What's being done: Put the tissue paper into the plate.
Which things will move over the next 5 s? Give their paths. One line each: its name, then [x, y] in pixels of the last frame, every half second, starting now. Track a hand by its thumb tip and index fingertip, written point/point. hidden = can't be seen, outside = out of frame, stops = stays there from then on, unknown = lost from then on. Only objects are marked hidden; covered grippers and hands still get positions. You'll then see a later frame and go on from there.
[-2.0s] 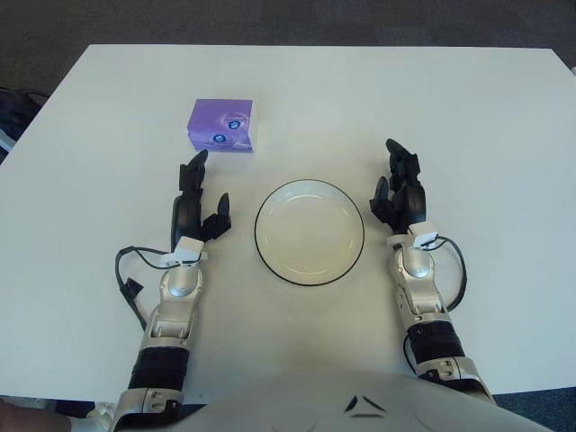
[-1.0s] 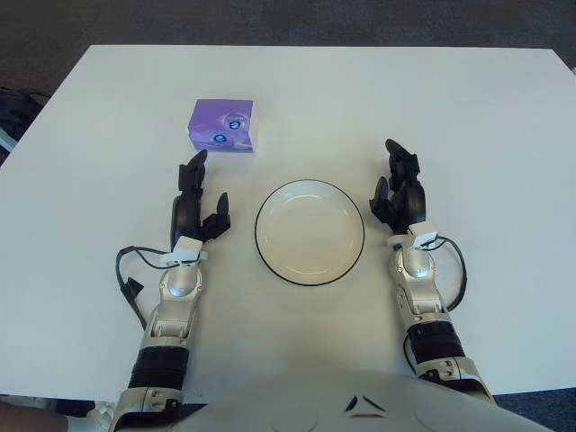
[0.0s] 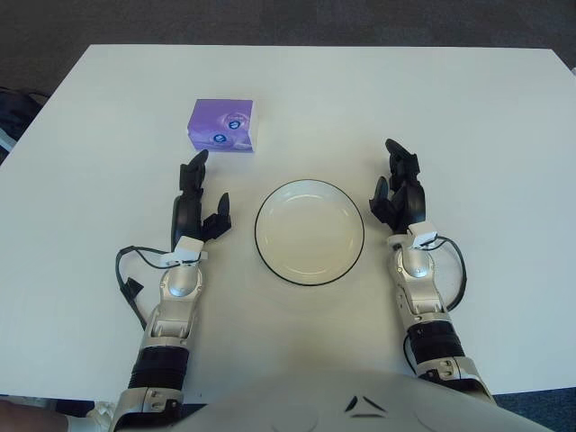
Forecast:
left robot hand: [226, 194]/[206, 151] [209, 175]/[184, 123] [193, 155]/[161, 94] [176, 135]/[139, 66] [187, 116]/[144, 29] [197, 93]/[155, 4] [211, 74]/[187, 0] [224, 86]/[221, 16] [223, 120]/[234, 56] [228, 130]/[241, 72] [228, 135]/[242, 81]
right robot hand: [383, 178]/[388, 140] [382, 175]/[387, 138] [380, 173]/[385, 136] [379, 170]/[384, 133] [378, 167]/[384, 130] [377, 164]/[383, 128] [376, 161]/[381, 125] stops

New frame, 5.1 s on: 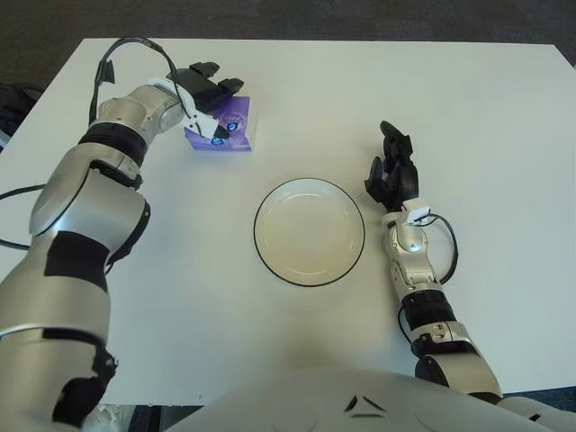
left robot hand: [228, 136]/[242, 83] [228, 138]/[243, 87] [229, 139]/[243, 91] [230, 142]/[243, 96] [228, 145]/[242, 102] [228, 149]/[243, 107] [229, 152]/[246, 109] stops
right robot hand: [377, 158]/[383, 122] [377, 158]/[383, 122] [377, 158]/[384, 122] [379, 158]/[385, 122] [380, 159]/[386, 123] [381, 161]/[387, 125] [381, 163]/[386, 127] [382, 165]/[386, 129] stops

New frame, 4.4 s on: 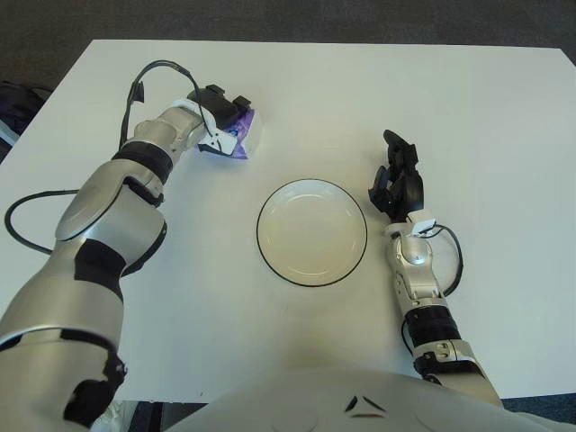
purple tissue pack: [225, 132] [227, 131] [229, 130] [227, 129] [238, 111] [251, 82] [269, 104] [287, 125] [305, 147] [306, 170] [307, 190]
left robot hand: [229, 153]/[249, 108] [230, 152]/[249, 109] [230, 151]/[249, 110] [229, 151]/[247, 108] [239, 138]/[255, 85] [250, 115]/[265, 50] [261, 134]/[290, 76] [271, 152]/[315, 101] [282, 171]/[340, 127] [277, 191]/[342, 152] [273, 209]/[344, 174]

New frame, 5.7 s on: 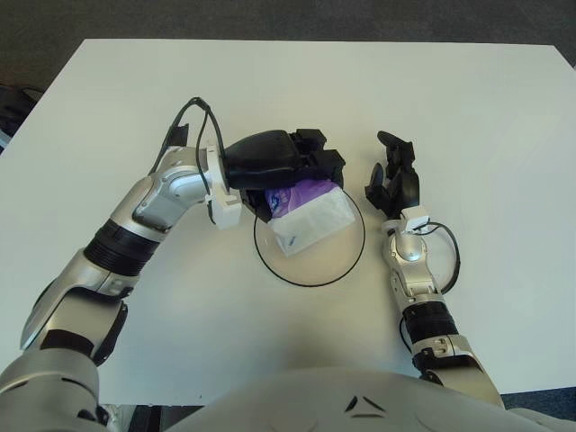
purple tissue pack: [303, 203] [302, 203] [307, 200] [315, 204] [316, 209] [315, 206] [314, 203] [312, 201] [310, 204] [313, 219] [313, 226]
left robot hand: [269, 220]/[342, 187] [268, 221]/[340, 189] [274, 219]/[342, 186] [283, 225]/[353, 185] [282, 231]/[362, 184] [282, 229]/[363, 179] [281, 227]/[363, 175] [280, 225]/[362, 172] [276, 222]/[358, 177] [267, 218]/[351, 181] [259, 217]/[346, 186]

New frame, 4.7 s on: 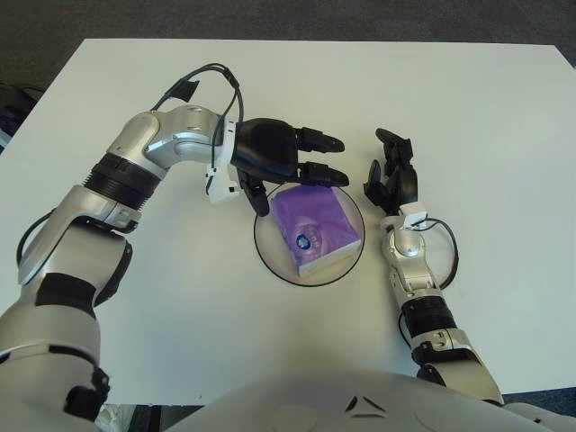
left robot hand: [264, 215]/[347, 182] [256, 218]/[345, 189] [254, 217]/[344, 188] [269, 189]/[338, 132] [284, 160]/[331, 77] [272, 120]/[294, 40] [263, 103]/[270, 34] [255, 107]/[256, 52] [248, 124]/[246, 77] [241, 140]/[236, 103] [233, 148]/[222, 109]

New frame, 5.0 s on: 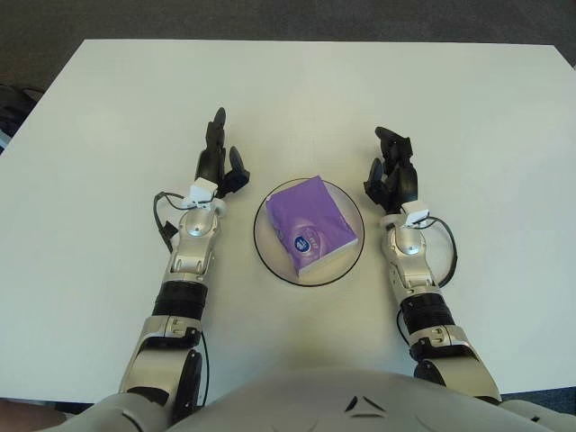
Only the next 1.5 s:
left robot hand: [233, 148]/[222, 109] [218, 150]/[196, 107] [215, 155]/[191, 113] [213, 157]/[191, 116]

